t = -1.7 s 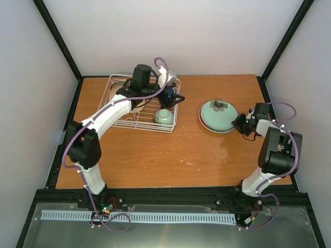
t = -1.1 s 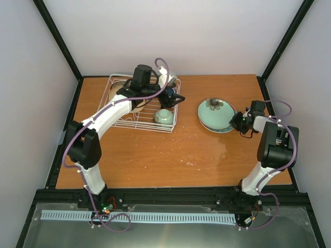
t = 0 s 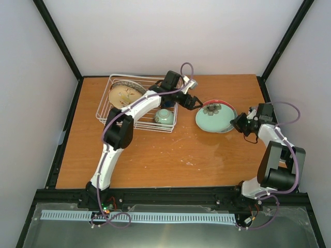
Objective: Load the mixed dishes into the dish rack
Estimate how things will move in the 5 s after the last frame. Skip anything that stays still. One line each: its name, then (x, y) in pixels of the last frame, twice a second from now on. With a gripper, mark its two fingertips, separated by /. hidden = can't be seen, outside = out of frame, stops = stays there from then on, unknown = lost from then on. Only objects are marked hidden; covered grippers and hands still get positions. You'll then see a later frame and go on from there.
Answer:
mint green plate with flower: (215, 117) (216, 119) (217, 122) (218, 123) (218, 120) (215, 115) (209, 110) (168, 83) (142, 91) (129, 97) (125, 99)
robot's left gripper: (193, 100)/(202, 106) (199, 114)/(210, 121) (199, 114)/(210, 121) (200, 114)/(211, 121) (207, 117)/(210, 119) (209, 113)/(210, 114) (201, 103)/(202, 104) (154, 71)/(155, 72) (129, 87)/(130, 88) (111, 94)/(112, 95) (115, 98)/(116, 100)
robot's right gripper: (231, 122)/(231, 122) (235, 124)/(235, 125) (232, 131)/(232, 131) (235, 129)/(235, 129) (235, 127)/(235, 128) (235, 127)/(235, 127) (239, 118)/(240, 119) (240, 117)/(241, 119) (239, 118)/(240, 120) (238, 118)/(239, 120) (234, 118)/(235, 119)

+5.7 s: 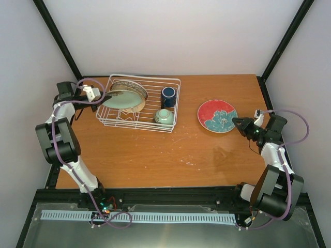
mint green plate with flower: (122, 99) (123, 100) (124, 100) (127, 100) (130, 100) (125, 99) (122, 93) (124, 98) (126, 104) stops
robot's left gripper: (110, 94)/(110, 96) (111, 95)/(112, 97) (111, 96)/(112, 97) (118, 95)/(119, 97) (118, 94)/(118, 96) (112, 93)/(112, 95) (109, 88)/(110, 90) (112, 92)/(113, 94) (116, 98)/(117, 100) (117, 100)/(118, 101) (117, 93)/(121, 109)

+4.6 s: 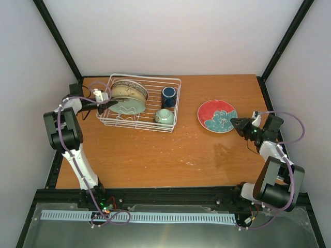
red plate with teal flower: (217, 116) (217, 116) (217, 116) (217, 116) (217, 116) (217, 116) (216, 116) (210, 114) (210, 106) (209, 98) (203, 96)
robot's left gripper: (117, 100)/(118, 102) (117, 93)/(121, 110) (113, 85)/(118, 103) (105, 68)/(116, 89) (131, 74)/(134, 93) (142, 86)/(139, 94) (132, 71)/(136, 89) (134, 74)/(139, 87) (154, 89)/(159, 94) (167, 99)/(172, 104) (184, 106)/(188, 110)
robot's right gripper: (231, 120)/(232, 122) (231, 119)/(232, 121) (232, 119)/(233, 121) (239, 123)/(241, 125) (234, 130)/(236, 134) (234, 126)/(236, 129) (228, 121)/(230, 125) (223, 121)/(223, 121) (225, 116)/(225, 116) (227, 106)/(227, 106) (221, 104)/(221, 104)

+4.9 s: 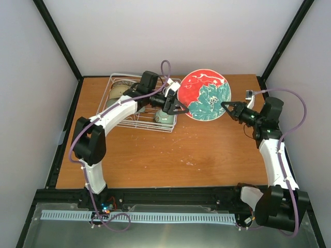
red plate with teal flower: (204, 95) (195, 99) (190, 99) (184, 98) (174, 97) (159, 99) (145, 102) (133, 104) (121, 105) (121, 112) (121, 113)
robot's left gripper: (184, 106)/(187, 110) (183, 103)/(184, 103) (182, 101)/(183, 101) (174, 99)/(174, 100) (165, 96)/(167, 99) (149, 76)/(160, 84) (112, 64)/(130, 69) (77, 69)/(99, 67) (78, 72)/(99, 70) (80, 74)/(101, 72) (81, 75)/(101, 73)
robot's right gripper: (222, 103)/(222, 103) (212, 107)/(212, 107) (209, 105)/(212, 107) (200, 100)/(201, 100) (189, 100)/(189, 100) (171, 101)/(172, 101) (160, 93)/(160, 93) (140, 99)/(140, 98) (134, 98)/(134, 97) (129, 106)/(130, 105) (126, 108)/(126, 107)

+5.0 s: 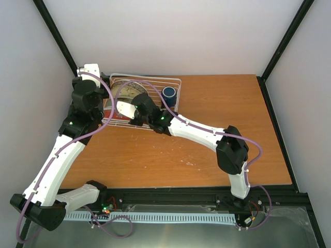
robot's left gripper: (81, 75)/(101, 73) (81, 74)/(102, 72) (81, 73)/(102, 71) (82, 72)/(102, 71) (84, 72)/(104, 72) (85, 72)/(105, 72) (86, 72)/(106, 72) stops
robot's right gripper: (126, 108)/(127, 107) (122, 106)/(123, 105) (124, 102)/(124, 101) (130, 101)/(130, 100) (130, 101)/(130, 100) (129, 101)/(129, 100) (128, 102)/(129, 102) (128, 106)/(128, 105) (127, 106)/(128, 105) (122, 111)/(125, 105) (123, 111)/(126, 103)

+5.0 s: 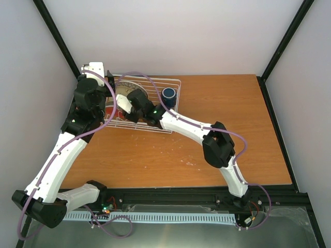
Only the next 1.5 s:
robot's left gripper: (88, 72)/(108, 71) (87, 71)/(107, 71) (81, 72)/(103, 71) (94, 83)/(118, 83)
robot's right gripper: (123, 110)/(127, 103) (125, 87)/(131, 78) (158, 85)/(171, 75) (205, 109)/(222, 108)

